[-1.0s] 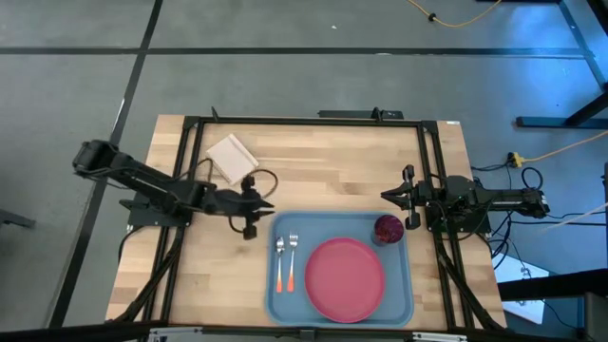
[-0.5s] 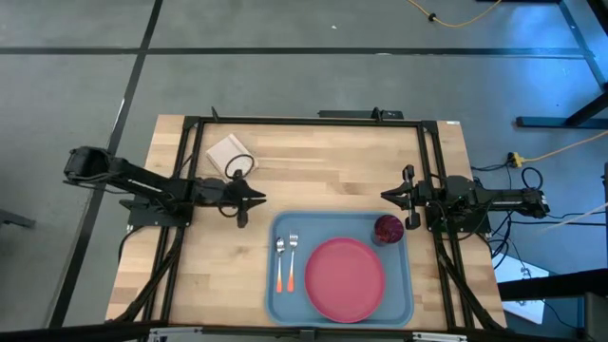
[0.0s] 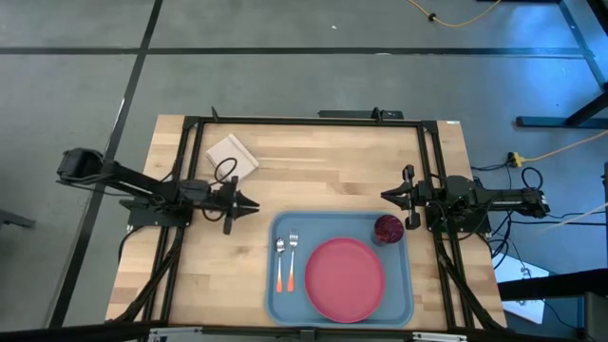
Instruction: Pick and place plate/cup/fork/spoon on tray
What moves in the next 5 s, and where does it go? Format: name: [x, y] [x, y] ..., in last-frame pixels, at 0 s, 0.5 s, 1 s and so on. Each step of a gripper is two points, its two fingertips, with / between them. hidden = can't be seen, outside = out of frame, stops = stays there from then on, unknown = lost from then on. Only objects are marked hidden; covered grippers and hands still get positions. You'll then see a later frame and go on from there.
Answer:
robot's left gripper: [260, 206]/[260, 210] [251, 204]/[250, 208] [244, 203]/[243, 207] stops

